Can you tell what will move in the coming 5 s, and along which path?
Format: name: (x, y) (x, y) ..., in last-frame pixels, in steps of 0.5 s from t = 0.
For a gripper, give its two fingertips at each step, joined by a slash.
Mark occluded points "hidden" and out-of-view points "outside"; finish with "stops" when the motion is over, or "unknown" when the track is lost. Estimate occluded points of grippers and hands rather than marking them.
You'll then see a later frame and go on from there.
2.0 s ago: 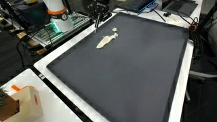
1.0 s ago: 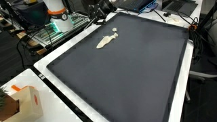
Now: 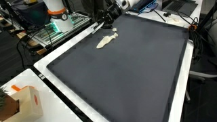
white dough scraper: (97, 27) (99, 27) (102, 27) (105, 26) (106, 25) (108, 23) (108, 21) (108, 19) (107, 16) (109, 14) (110, 18)
gripper: (94, 30)/(95, 30) (97, 29)/(97, 30) (101, 30)/(101, 30) (105, 30)/(105, 31) (107, 28)/(107, 29) (108, 26)/(109, 26) (110, 25)/(110, 25) (109, 23)/(109, 23) (109, 20)/(110, 20) (111, 18)/(112, 18) (111, 19)/(112, 18)

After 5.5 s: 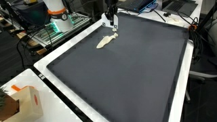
white dough scraper: (110, 21) (109, 26) (109, 30) (109, 33) (107, 34) (105, 34) (103, 34) (108, 34) (114, 35) (112, 35) (107, 34)
gripper: (112, 25)/(113, 25) (111, 30)/(111, 30) (112, 34)/(112, 34) (111, 37)/(111, 37) (110, 38)/(110, 38) (107, 37)/(107, 37) (104, 37)/(105, 37) (110, 38)/(111, 37) (117, 39)/(117, 39) (118, 40)/(118, 40) (113, 38)/(114, 38)

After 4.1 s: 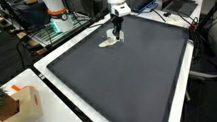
white dough scraper: (115, 36) (111, 35) (107, 34) (103, 34) (101, 34) (102, 34) (108, 35) (113, 35) (118, 36) (111, 35) (101, 34)
long strip of pale dough: (110, 41) (109, 41) (107, 41) (106, 41) (105, 41) (105, 41) (106, 41) (108, 41) (110, 41) (107, 42) (103, 42)
gripper: (118, 39)/(118, 39) (118, 40)/(118, 39) (112, 38)/(112, 38) (105, 37)/(106, 37) (103, 37)/(103, 37) (104, 37)/(104, 37) (111, 38)/(111, 38) (121, 39)/(121, 39) (122, 40)/(122, 40) (112, 38)/(112, 38) (104, 37)/(104, 37)

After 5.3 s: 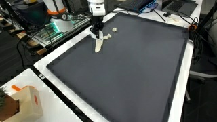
white dough scraper: (96, 34) (98, 35) (101, 36) (106, 36) (109, 33) (113, 31) (113, 24) (109, 12) (107, 6) (105, 3) (106, 3)
gripper: (98, 38)/(98, 38) (99, 38)/(99, 38) (103, 39)/(104, 39) (110, 41)/(110, 40) (118, 42)/(118, 41) (119, 40)/(119, 40) (116, 28)/(116, 28) (112, 16)/(112, 16) (110, 10)/(110, 10) (108, 6)/(108, 6) (109, 7)/(109, 6)

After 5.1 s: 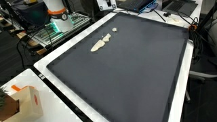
white dough scraper: (106, 3) (110, 6) (109, 11) (108, 17) (108, 22) (107, 25) (106, 28) (106, 29) (106, 30) (106, 29) (106, 26)
gripper: (110, 6)/(110, 6) (114, 8)/(114, 7) (112, 14)/(112, 14) (108, 21)/(108, 20) (108, 26)/(108, 25) (106, 29)/(107, 29) (106, 31)/(106, 30) (106, 31)/(106, 31) (106, 31)/(106, 31) (107, 30)/(107, 30) (106, 28)/(106, 28)

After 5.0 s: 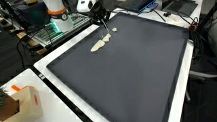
white dough scraper: (106, 26) (100, 20) (93, 14) (89, 18) (89, 27) (89, 35) (94, 37) (98, 34) (102, 32) (107, 29) (115, 26)
gripper: (106, 28)/(106, 28) (99, 27)/(100, 27) (92, 17)/(92, 17) (85, 19)/(86, 20) (87, 30)/(87, 30) (87, 38)/(87, 38) (92, 39)/(93, 40) (97, 37)/(97, 37) (101, 34)/(102, 34) (107, 32)/(107, 32) (116, 31)/(116, 31)

